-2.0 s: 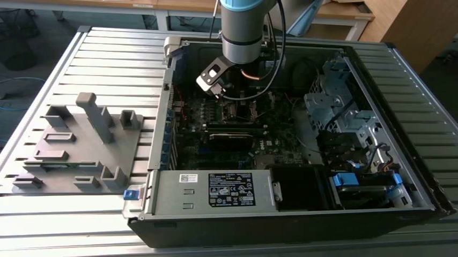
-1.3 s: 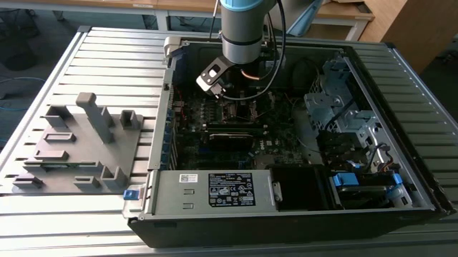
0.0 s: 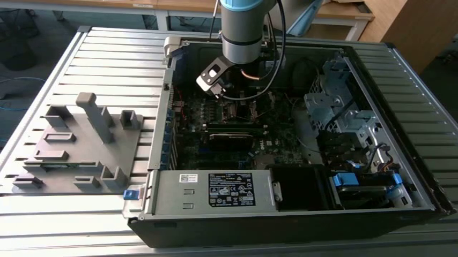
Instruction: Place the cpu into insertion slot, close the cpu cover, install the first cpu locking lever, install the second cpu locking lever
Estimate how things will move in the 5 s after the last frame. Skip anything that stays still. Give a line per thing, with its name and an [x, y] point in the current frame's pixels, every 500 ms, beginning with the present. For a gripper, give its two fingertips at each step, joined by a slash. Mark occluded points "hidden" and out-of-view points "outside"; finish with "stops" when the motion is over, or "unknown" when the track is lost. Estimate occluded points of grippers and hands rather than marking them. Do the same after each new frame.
gripper: [242, 118]/[240, 105] [242, 118]/[240, 105] [242, 119]/[240, 104] [242, 118]/[240, 103] [242, 116]/[240, 101] [242, 116]/[240, 101] [242, 115]/[241, 102] [242, 112]/[241, 105] [242, 110]/[241, 108] stops

